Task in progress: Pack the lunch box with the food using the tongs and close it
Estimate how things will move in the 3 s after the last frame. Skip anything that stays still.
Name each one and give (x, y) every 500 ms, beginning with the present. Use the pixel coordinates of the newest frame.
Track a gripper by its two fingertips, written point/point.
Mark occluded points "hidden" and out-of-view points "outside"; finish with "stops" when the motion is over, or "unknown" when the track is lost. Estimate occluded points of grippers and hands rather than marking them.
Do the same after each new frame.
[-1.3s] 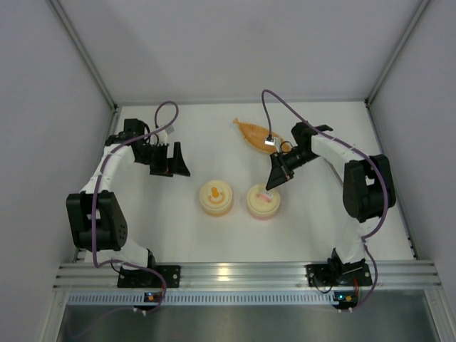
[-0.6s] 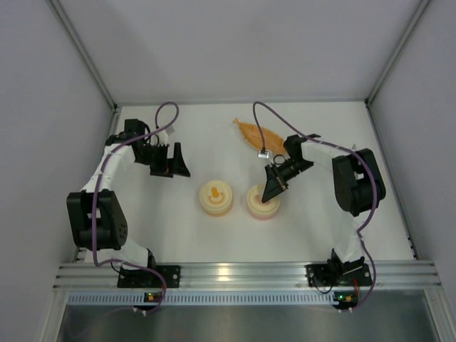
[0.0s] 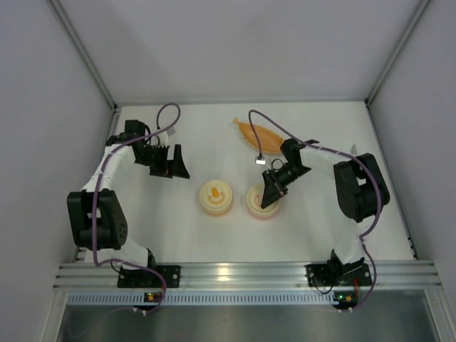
round cream container with orange lid tab: (216, 197) (216, 197) (217, 198) (224, 202) stops
robot's left gripper: (173, 176)/(189, 176) (180, 185)/(194, 186) (194, 186)/(205, 188) (206, 189)/(214, 192) (208, 189)/(218, 194) (184, 161)/(199, 167) (153, 174)/(171, 176)
robot's right gripper: (261, 207)/(262, 207) (263, 183)/(266, 180) (275, 182)/(282, 180) (276, 184)/(285, 181) (275, 188)/(284, 186) (284, 173)/(297, 167) (306, 177)/(325, 173)

